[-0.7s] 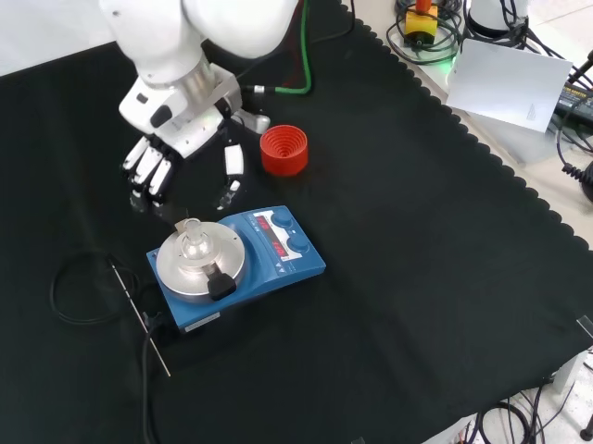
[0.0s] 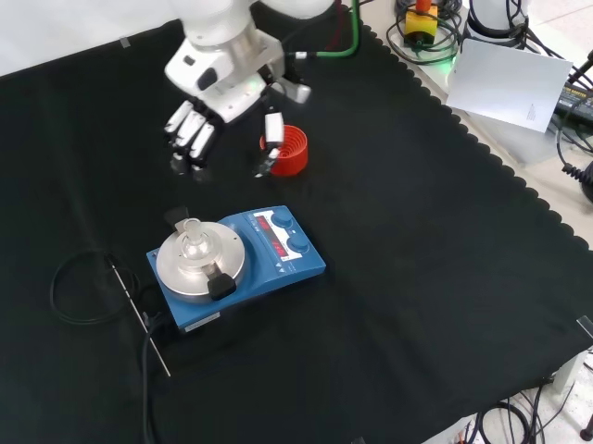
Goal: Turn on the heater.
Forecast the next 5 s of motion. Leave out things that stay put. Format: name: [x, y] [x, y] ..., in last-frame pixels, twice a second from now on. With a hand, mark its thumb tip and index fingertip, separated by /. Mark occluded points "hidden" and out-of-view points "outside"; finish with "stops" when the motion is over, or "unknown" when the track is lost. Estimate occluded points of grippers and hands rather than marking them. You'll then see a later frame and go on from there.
white five-fingered robot hand: [258, 176]/[201, 179] [303, 170]/[247, 177] [335, 171]/[278, 181] [339, 177]/[284, 195] [335, 183]/[289, 211] [337, 191]/[294, 223] [337, 196]/[295, 230] [335, 199]/[294, 233] [334, 202]/[293, 236] stops

